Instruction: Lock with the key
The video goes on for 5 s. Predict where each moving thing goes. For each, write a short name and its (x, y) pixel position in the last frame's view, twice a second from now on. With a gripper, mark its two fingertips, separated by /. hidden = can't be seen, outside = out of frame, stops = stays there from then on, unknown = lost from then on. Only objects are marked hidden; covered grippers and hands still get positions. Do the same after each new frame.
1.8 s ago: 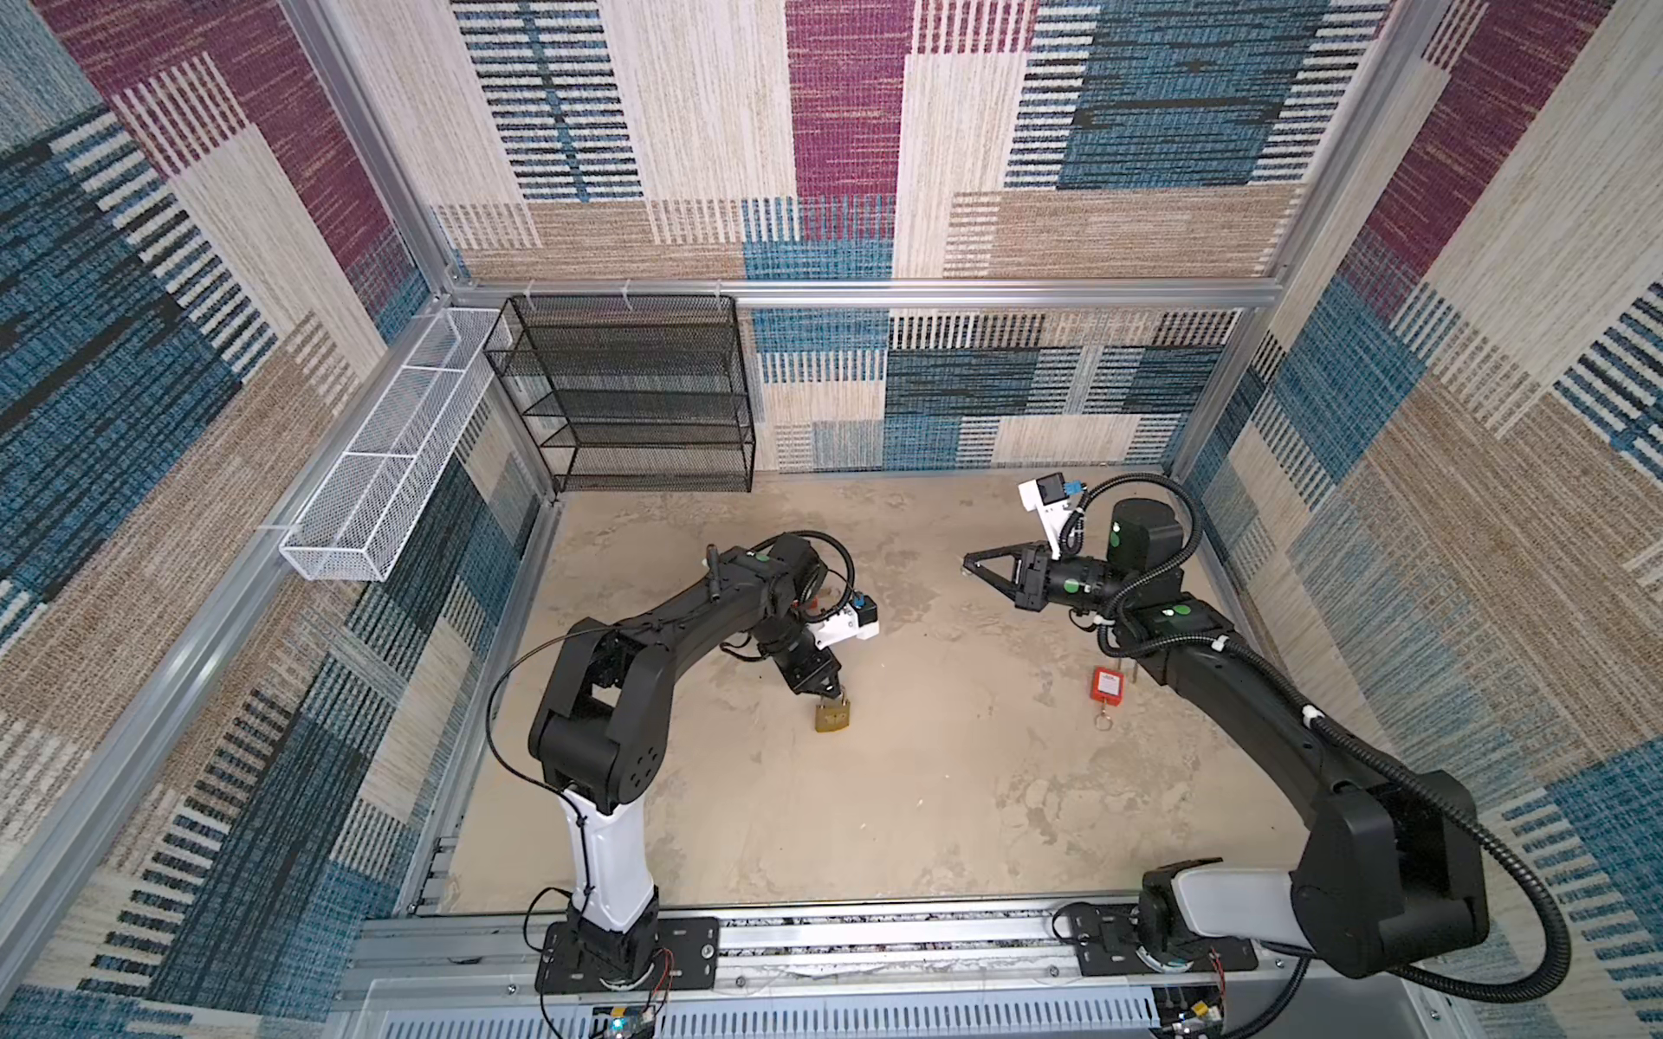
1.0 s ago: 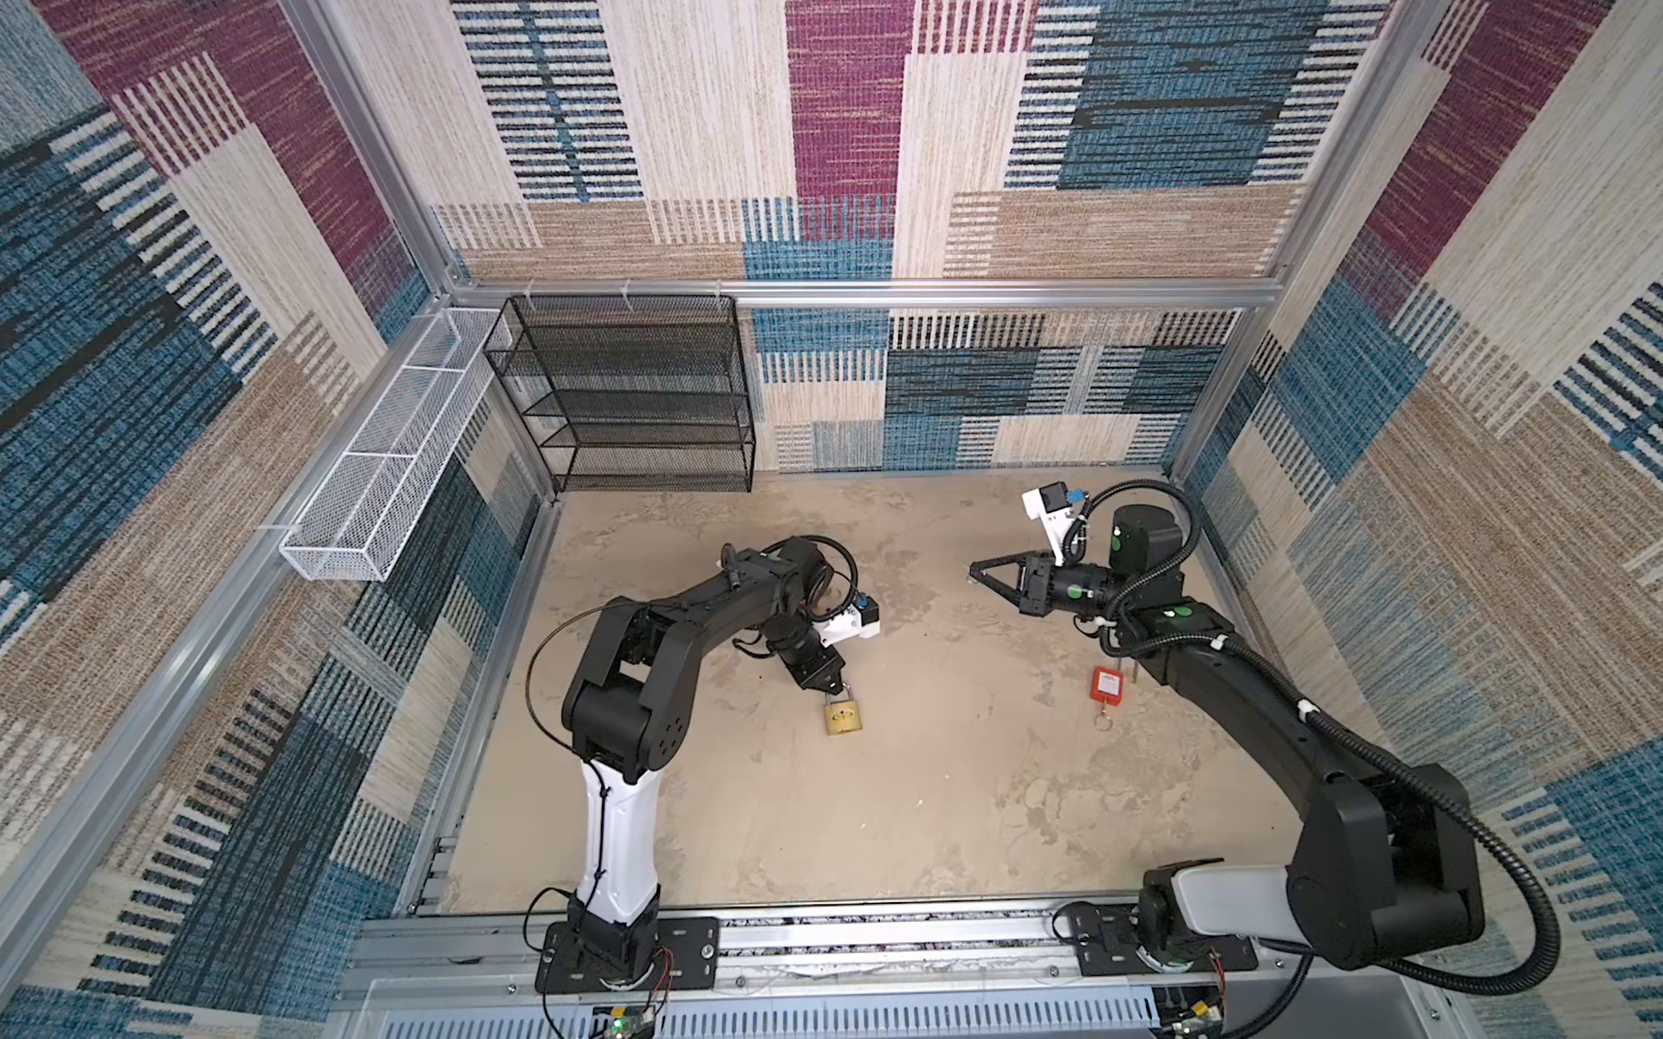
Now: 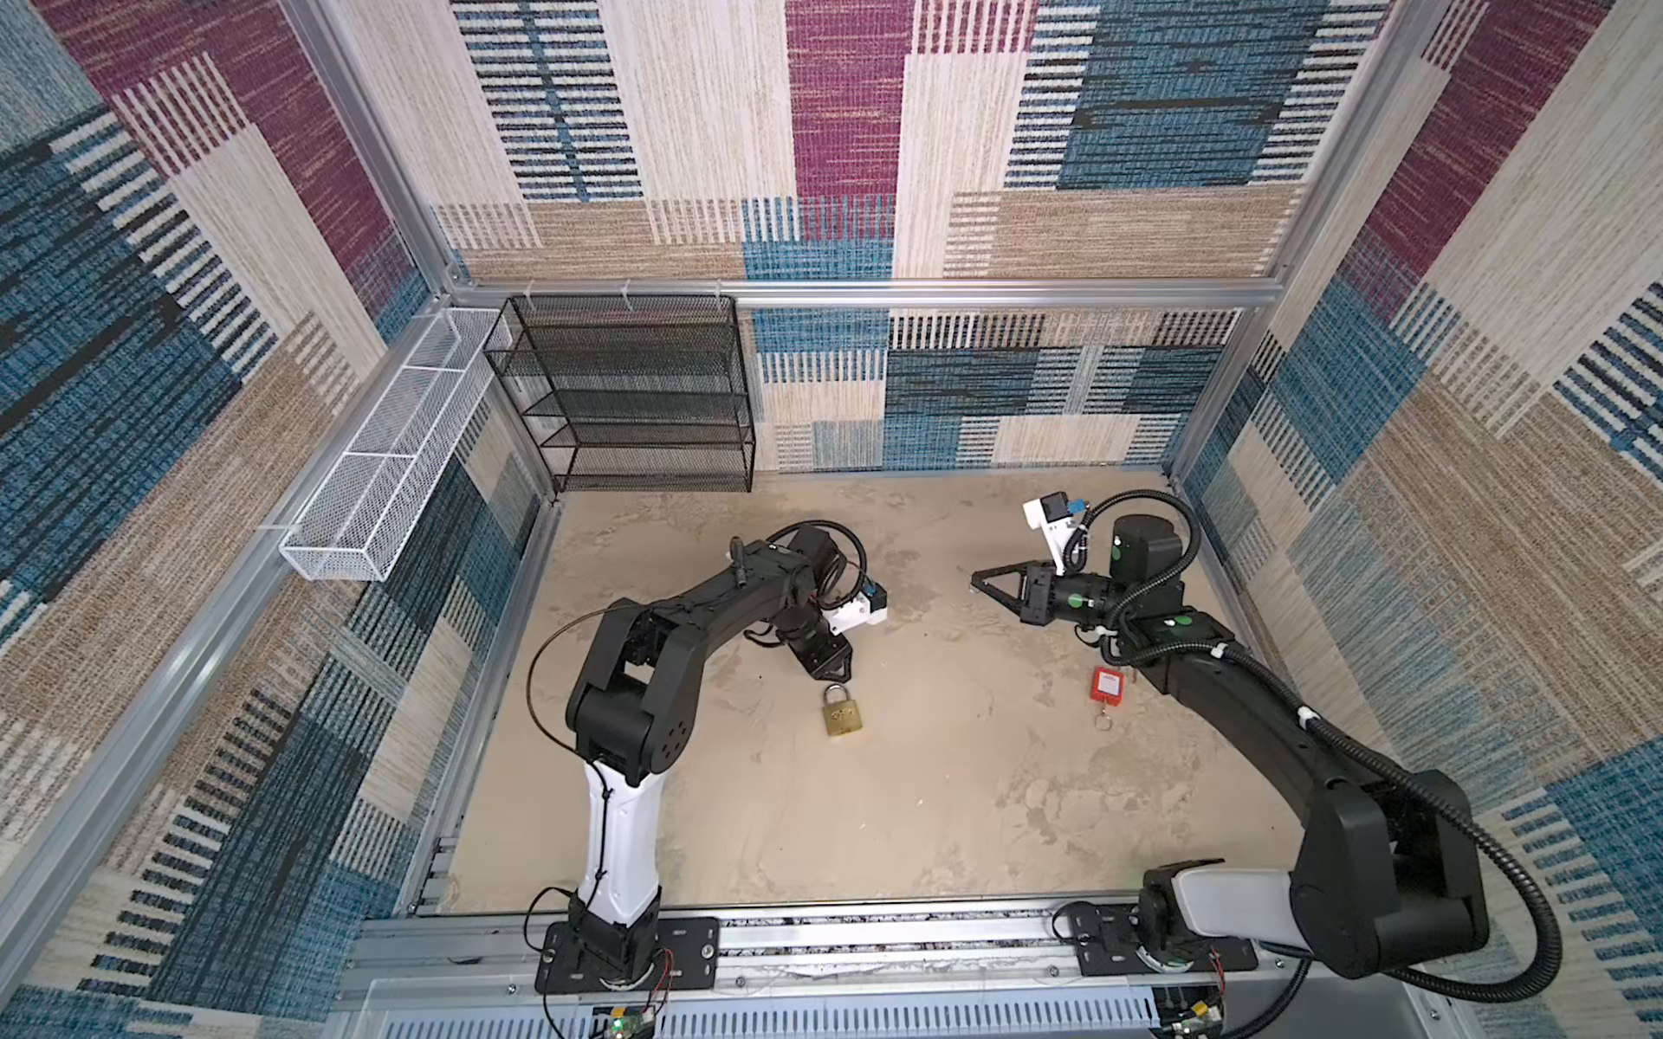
small metal key: (969, 574) (972, 574) (971, 574) (970, 574) (971, 578) (960, 594) (931, 655) (915, 698) (881, 712) (870, 705) (869, 701)
robot's left gripper: (839, 669)/(847, 680) (804, 669)/(817, 678) (802, 682)/(816, 691) (809, 685)/(825, 695) (809, 680)/(825, 691) (799, 615)/(820, 624) (823, 640)/(846, 649) (849, 659)/(873, 665) (844, 668)/(869, 674) (839, 670)/(866, 676) (835, 680)/(862, 687)
robot's right gripper: (974, 578)/(975, 578) (976, 580)/(977, 580) (976, 580)/(977, 580) (976, 580)/(977, 580) (977, 582)/(978, 582) (975, 592)/(976, 592) (927, 671)/(928, 672) (927, 711)/(928, 712) (882, 715)/(883, 716) (878, 710)/(879, 711) (874, 699)/(876, 701)

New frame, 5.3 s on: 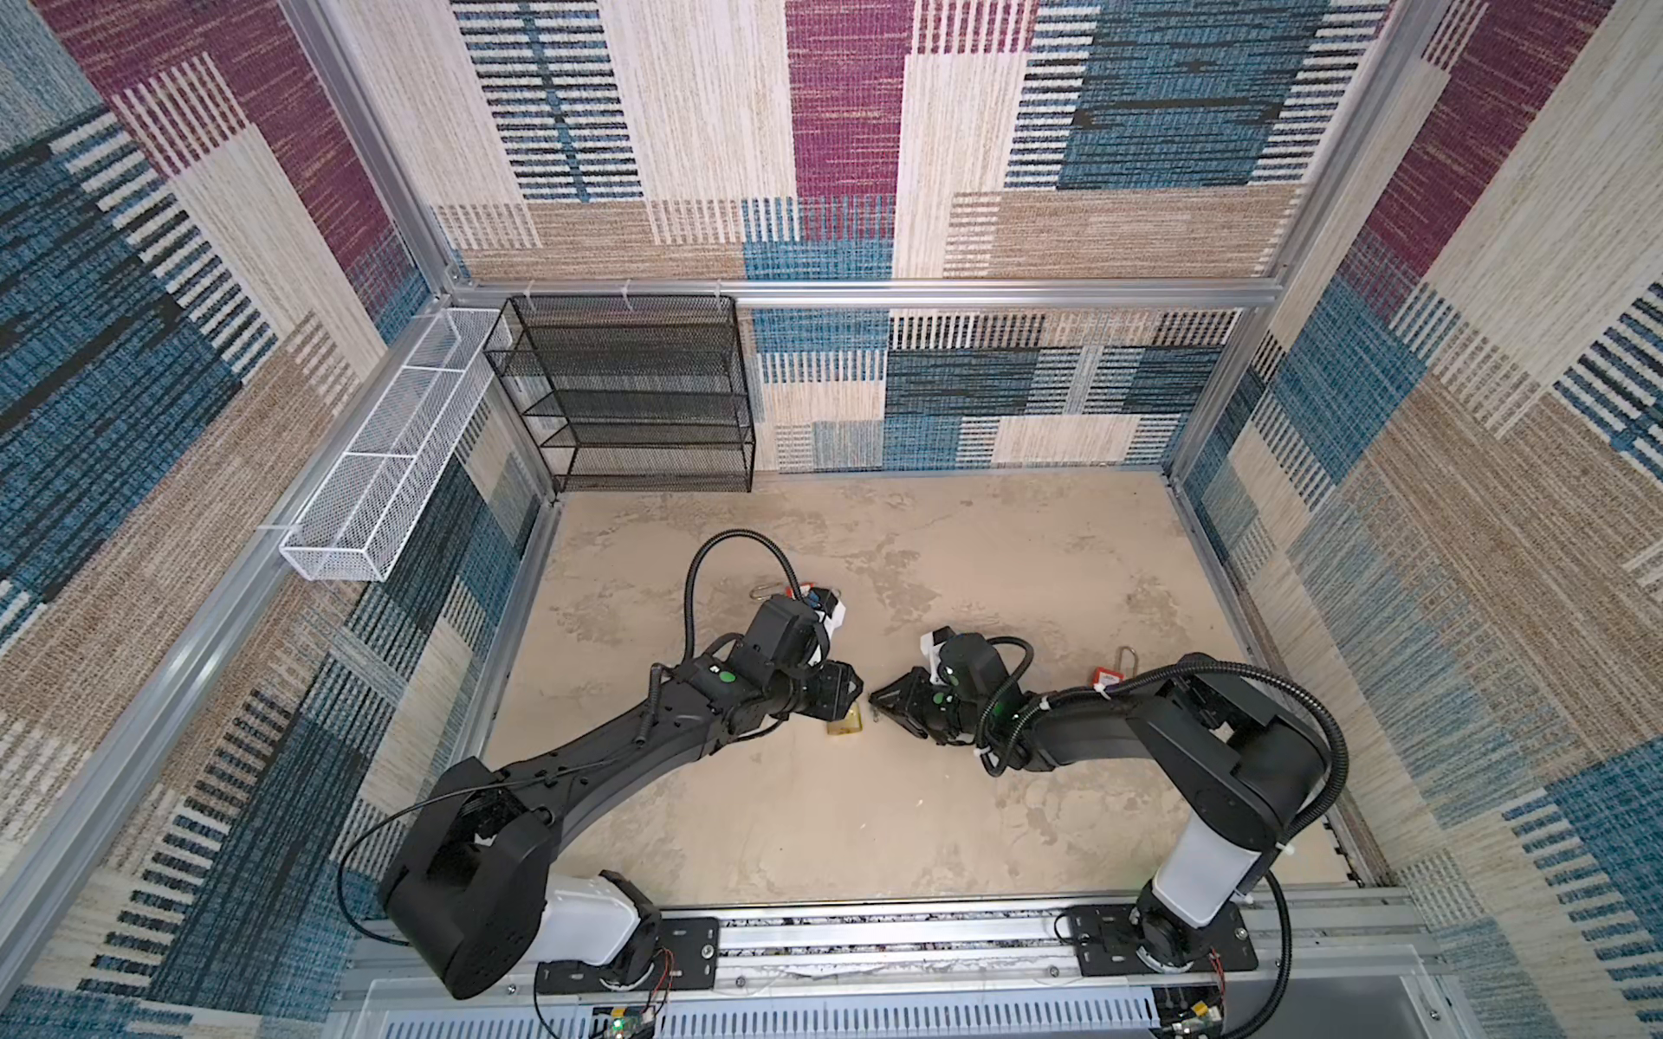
red padlock: (795, 597) hidden (795, 597) (795, 597) (795, 597) (804, 604) (808, 608) (808, 608) (810, 609) (819, 611) (837, 613)
small metal key: hidden hidden (826, 592) (826, 592) (826, 592) (837, 603) (842, 608) (842, 608) (844, 611) (853, 619) (873, 623)
robot's left gripper: (835, 682)/(862, 688) (825, 673)/(853, 678) (780, 661)/(808, 658) (778, 595)/(812, 589) (784, 582)/(817, 579) (820, 589)/(853, 589) (816, 583)/(851, 586) (804, 598)/(839, 601) (796, 601)/(842, 606) (822, 607)/(863, 614) (823, 587)/(866, 592)
robot's right gripper: (870, 699)/(878, 706) (868, 687)/(886, 698) (864, 604)/(887, 607) (877, 579)/(899, 582) (924, 570)/(943, 576) (932, 565)/(951, 571) (936, 570)/(956, 574) (936, 572)/(955, 577) (936, 577)/(955, 582) (936, 579)/(954, 584) (934, 594)/(954, 595)

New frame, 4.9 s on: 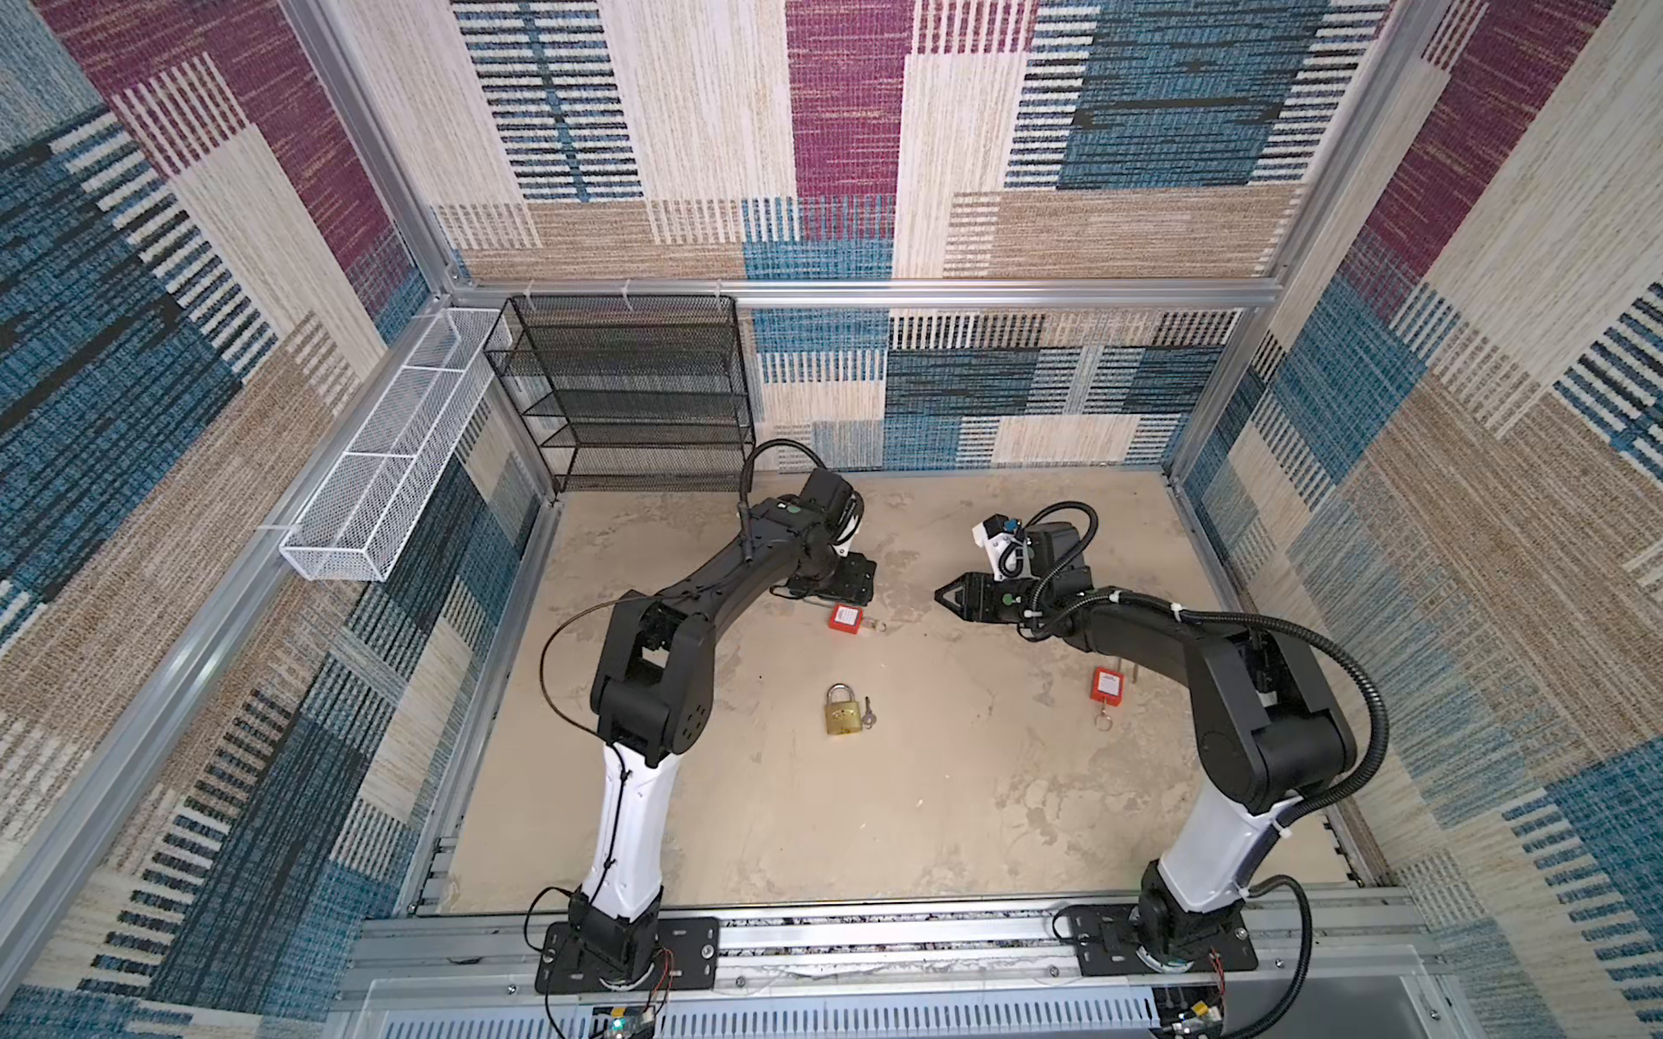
red padlock: (837, 613) (837, 613) (837, 613) (837, 613) (837, 613) (840, 610) (842, 604) (826, 610) (817, 605) (815, 586) (812, 567)
robot's left gripper: (828, 590)/(870, 597) (768, 612)/(810, 604) (733, 639)/(772, 624) (733, 642)/(771, 626) (740, 645)/(775, 628) (765, 654)/(796, 632) (796, 627)/(821, 603) (810, 620)/(830, 599) (824, 611)/(828, 606) (827, 604)/(831, 598) (819, 575)/(823, 571)
robot's right gripper: (935, 595)/(955, 597) (851, 588)/(877, 577) (819, 606)/(847, 591) (828, 627)/(853, 610) (834, 634)/(853, 619) (842, 625)/(860, 610) (847, 627)/(864, 611) (826, 627)/(842, 611) (817, 630)/(833, 614) (818, 629)/(847, 598) (883, 560)/(913, 542)

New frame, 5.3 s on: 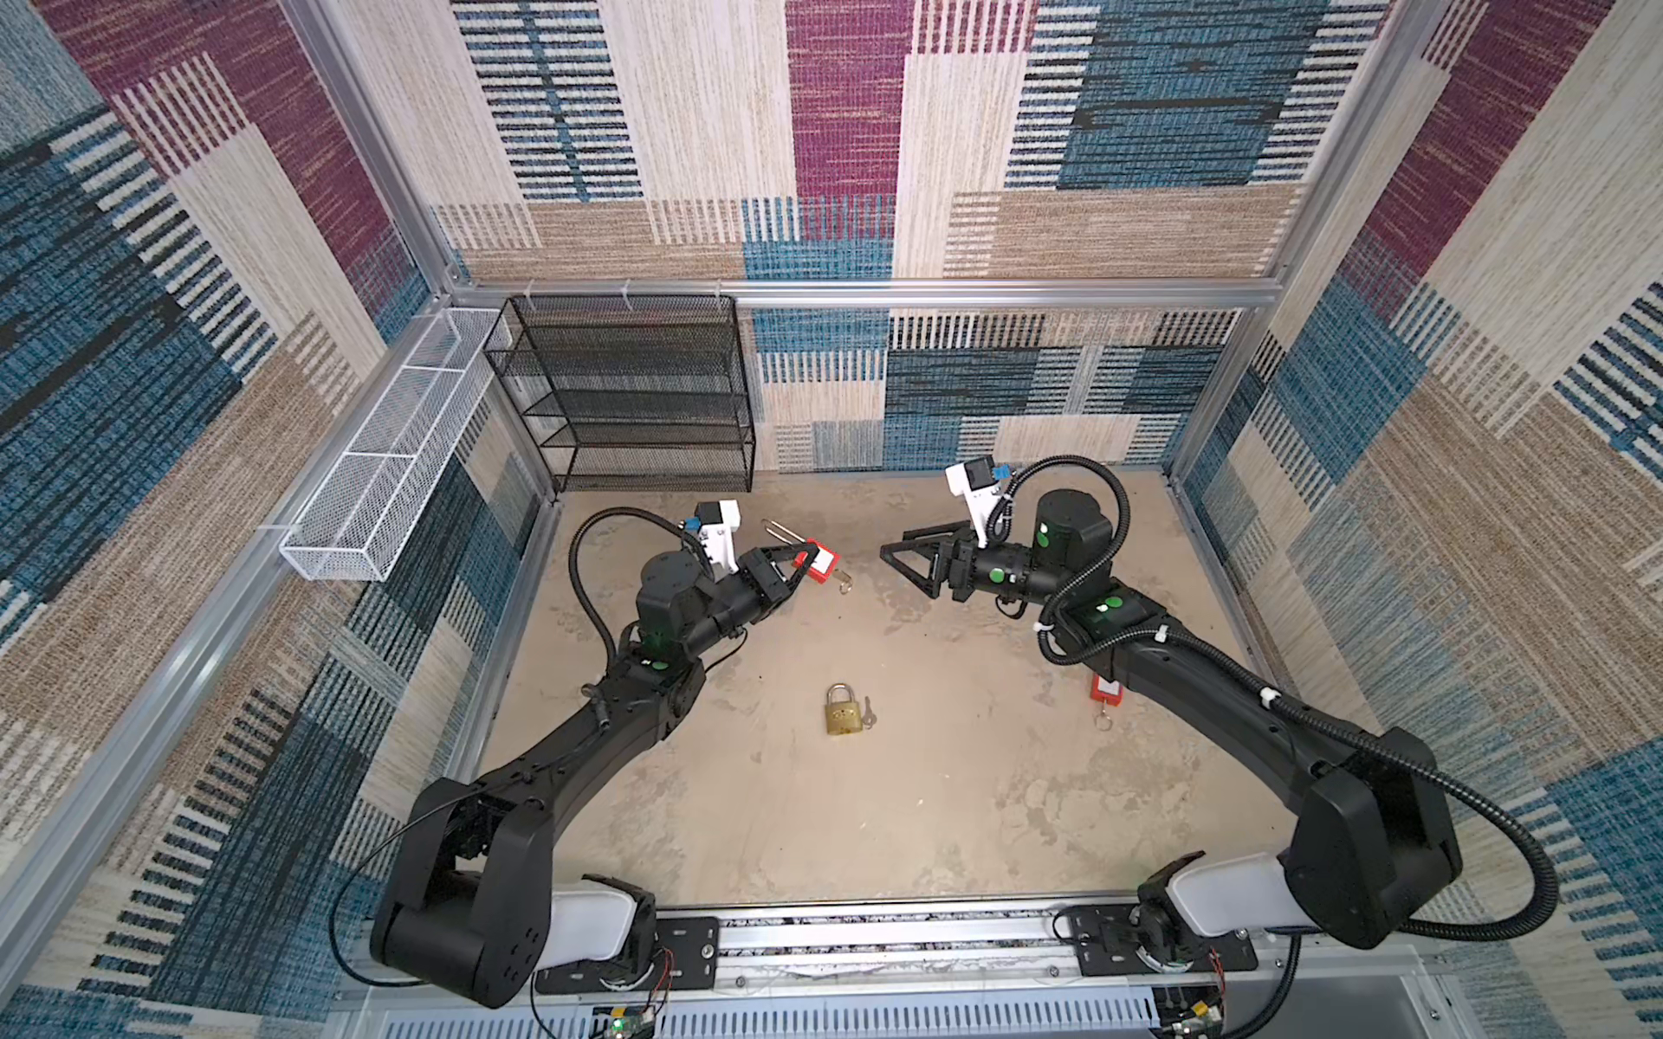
red padlock: (811, 556) (807, 540) (806, 519) (803, 512) (803, 514) (806, 513) (815, 509) (816, 518) stops
small metal key: (844, 577) (844, 560) (844, 542) (842, 535) (842, 533) (845, 532) (852, 530) (854, 536) stops
robot's left gripper: (811, 553)/(815, 548) (806, 535)/(809, 532) (809, 517)/(811, 515) (808, 508)/(810, 506) (809, 510)/(811, 508) (793, 515)/(798, 511) (758, 516)/(764, 511) (761, 495)/(767, 492) stops
robot's right gripper: (882, 551)/(903, 539) (878, 545)/(883, 545) (853, 538)/(855, 544) (822, 526)/(821, 530) (812, 523)/(811, 524) (815, 521)/(814, 523) (828, 520)/(826, 522) (830, 530)/(829, 532) stops

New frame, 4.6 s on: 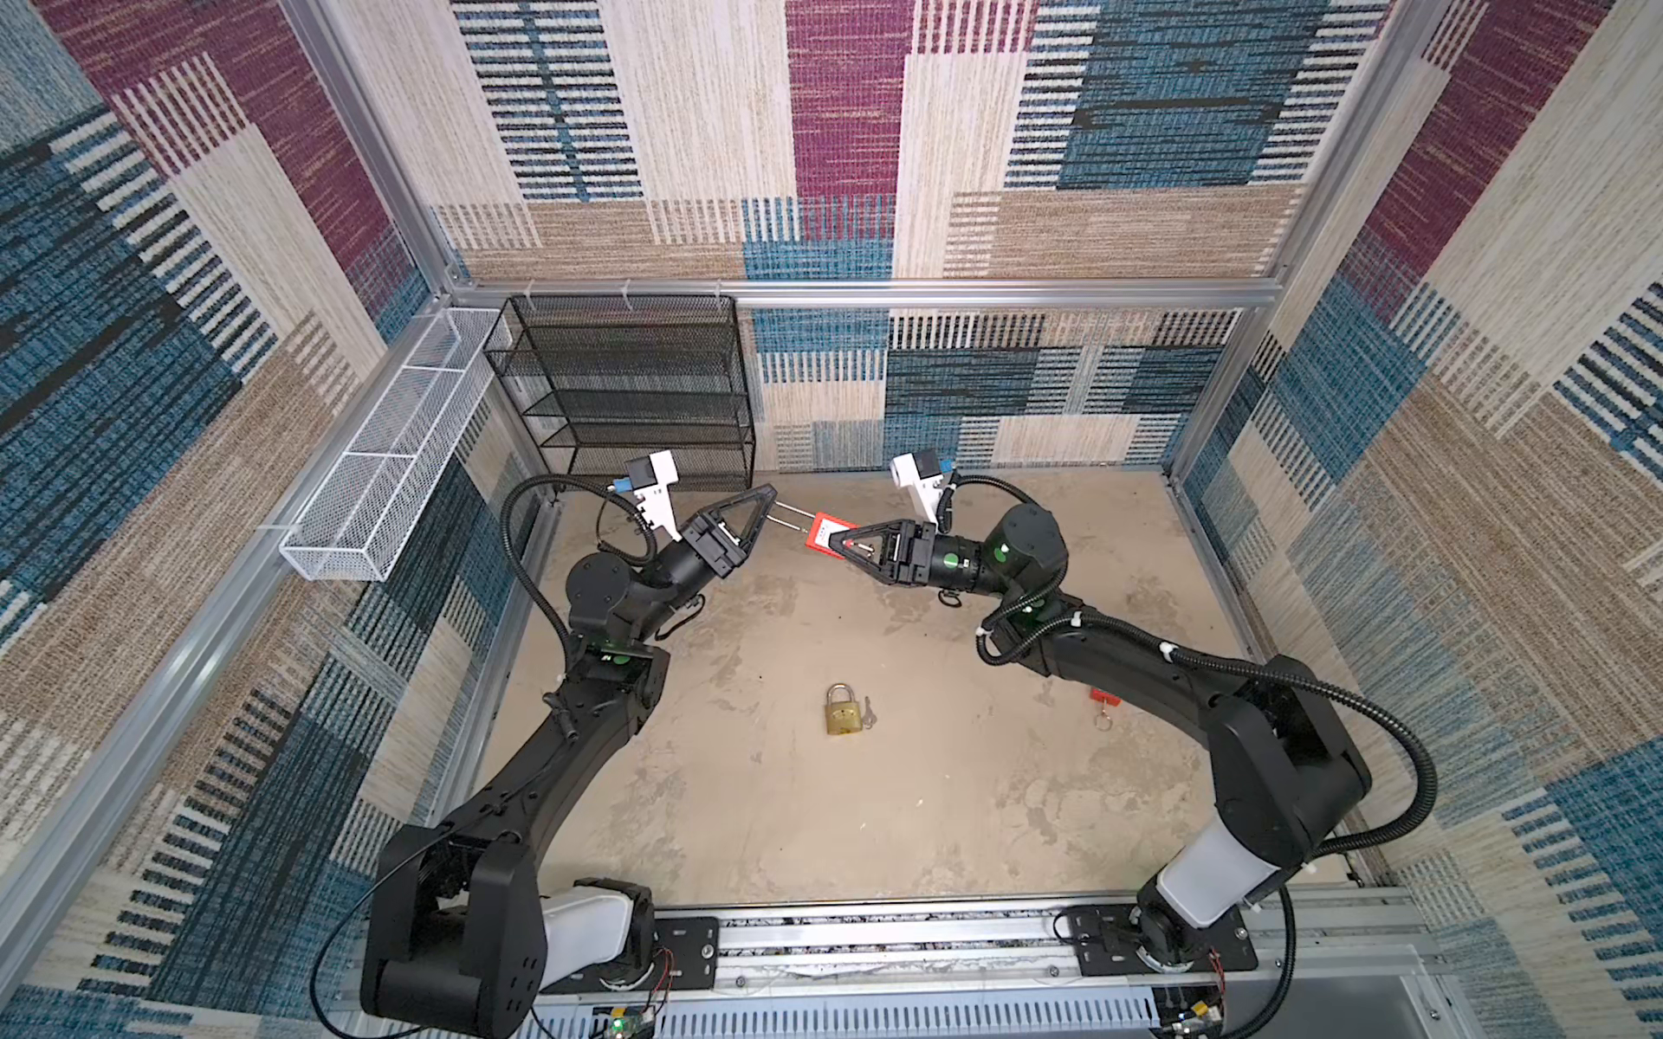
robot's left gripper: (765, 492)/(772, 490) (767, 495)/(769, 494) (769, 496)/(770, 496) (772, 494)/(772, 494) (771, 498)/(771, 498) (774, 501)/(774, 501) (773, 501)/(773, 501) (779, 505)/(779, 505) (787, 506)/(787, 506) (797, 521)/(800, 519) (813, 537)/(818, 535)

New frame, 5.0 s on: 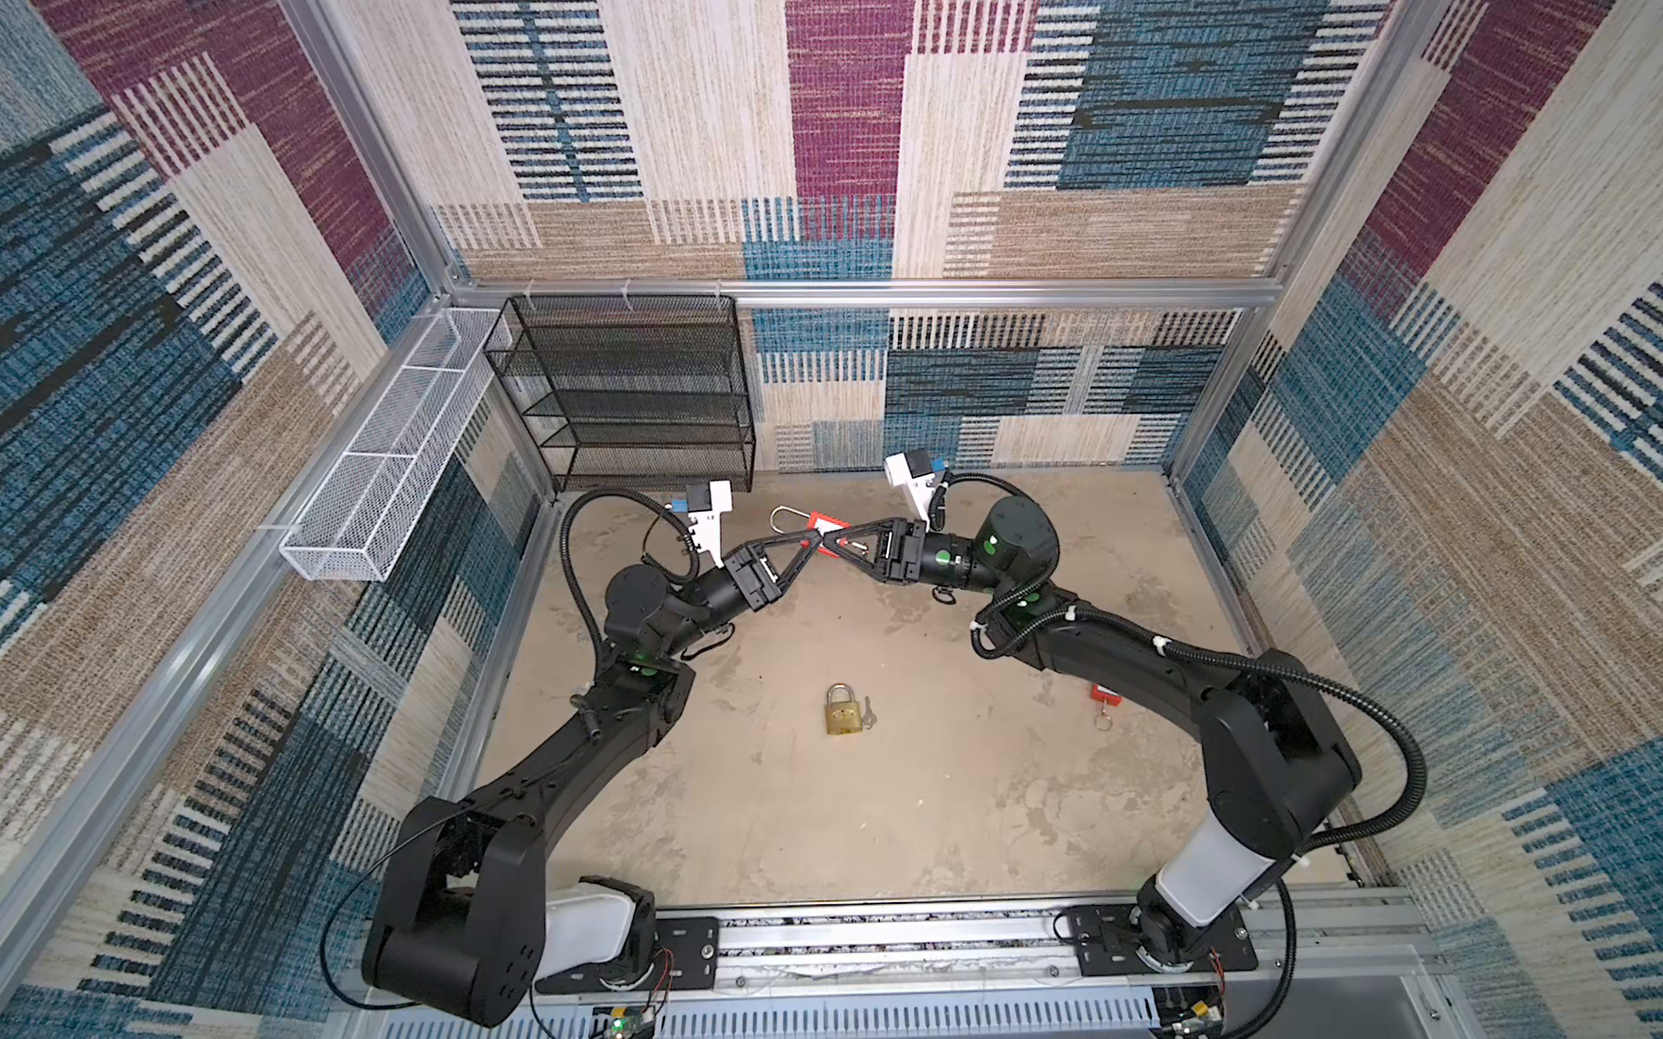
small metal key: (852, 543) (855, 545) (856, 545) (857, 543) (857, 546) (857, 549) (855, 551) (853, 557) (857, 564) (860, 557) (908, 548)
robot's right gripper: (825, 539)/(824, 541) (825, 542)/(825, 544) (827, 543)/(826, 544) (831, 541)/(829, 545) (861, 535)/(859, 541) (851, 548)/(850, 553) (848, 550)/(848, 550) (847, 554)/(847, 554) (854, 564)/(854, 564) (868, 563)/(868, 564) (912, 560)/(912, 560)

